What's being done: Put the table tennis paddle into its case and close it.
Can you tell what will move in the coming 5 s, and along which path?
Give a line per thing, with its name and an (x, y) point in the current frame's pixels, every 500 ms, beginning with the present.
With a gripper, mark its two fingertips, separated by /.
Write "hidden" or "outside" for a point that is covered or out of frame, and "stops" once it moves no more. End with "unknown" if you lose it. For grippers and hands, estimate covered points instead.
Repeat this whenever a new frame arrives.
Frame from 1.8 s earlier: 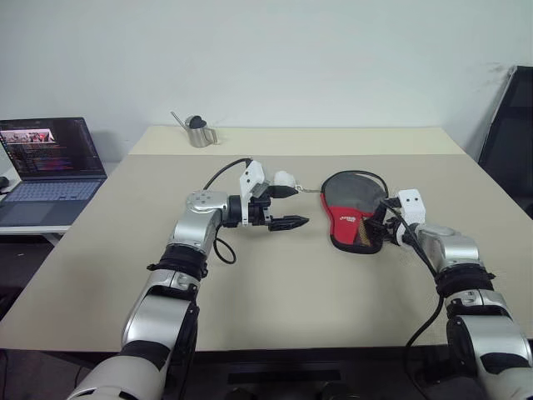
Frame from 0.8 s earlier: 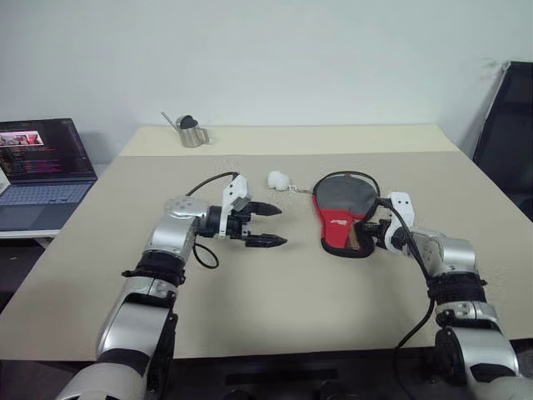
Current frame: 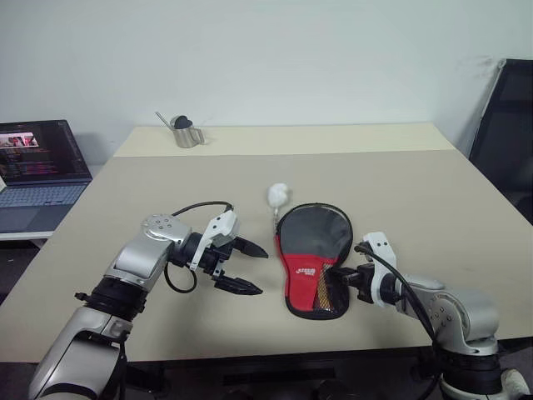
red and black paddle case: (315, 258) (315, 277) (317, 281) (319, 283) stops
white plush zipper charm: (278, 195) (286, 212) (284, 213) (286, 213) (286, 213) (287, 213) (290, 212) (289, 212) (289, 212) (292, 213) (297, 212)
left gripper: (269, 257)/(263, 292) (270, 262)/(263, 299) (269, 265)/(261, 301) (269, 266)/(262, 302) (272, 245)/(271, 278) (267, 217)/(277, 241) (262, 197)/(281, 212) (279, 204)/(297, 218) (288, 209)/(303, 221) (290, 212)/(299, 220) (295, 213)/(300, 219)
right gripper: (328, 272)/(330, 277) (331, 289)/(332, 295) (332, 293)/(333, 300) (338, 292)/(342, 297) (337, 273)/(355, 263) (316, 263)/(342, 245) (292, 263)/(317, 248) (293, 262)/(317, 248) (297, 262)/(321, 249) (301, 263)/(326, 251) (304, 264)/(329, 252)

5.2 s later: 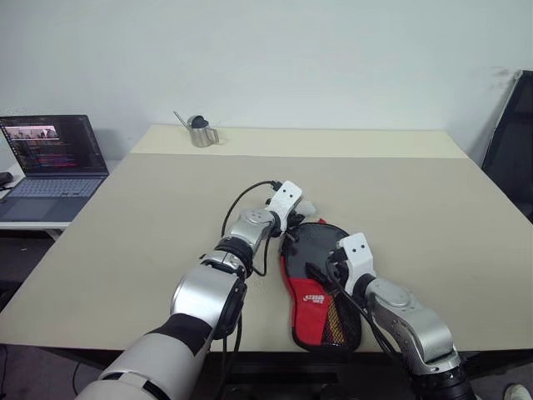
white plush zipper charm: (304, 210) (313, 202) (318, 198) hidden hidden (332, 215) stops
left gripper: (301, 211)/(306, 217) (310, 203)/(314, 209) (320, 200)/(323, 206) (334, 202)/(336, 208) (332, 210)/(336, 219) (315, 198)/(327, 214) (297, 217)/(304, 245) (311, 232)/(317, 264) (312, 241)/(318, 275) stops
right gripper: (305, 264)/(329, 252) (308, 268)/(332, 258) (307, 273)/(332, 264) (306, 278)/(329, 269) (306, 279)/(329, 269) (302, 275)/(327, 267) (320, 263)/(350, 249) (340, 227)/(369, 216) (332, 205)/(358, 198) (323, 205)/(344, 200) (323, 214)/(336, 208)

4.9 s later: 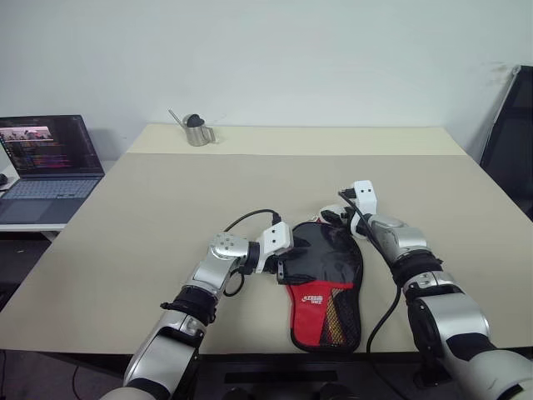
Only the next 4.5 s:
red and black paddle case: (322, 285) (325, 285) (325, 285) (326, 288) (329, 293) (330, 296) stops
white plush zipper charm: (332, 215) (339, 215) (364, 225) (405, 273) (412, 359) (381, 388) (364, 390) (366, 397) (354, 390) (360, 387)
left gripper: (311, 244)/(316, 278) (321, 241)/(328, 275) (323, 242)/(330, 275) (324, 244)/(331, 278) (328, 247)/(333, 283) (330, 250)/(335, 286) (332, 252)/(337, 288) (330, 251)/(335, 287) (315, 242)/(324, 276) (297, 226)/(312, 255)
right gripper: (321, 213)/(337, 208) (334, 216)/(339, 210) (358, 223)/(363, 221) (395, 268)/(404, 266) (400, 353)/(410, 350) (370, 388)/(382, 385) (350, 394)/(364, 388) (364, 331)/(381, 316) (390, 267)/(407, 255) (406, 236)/(424, 228)

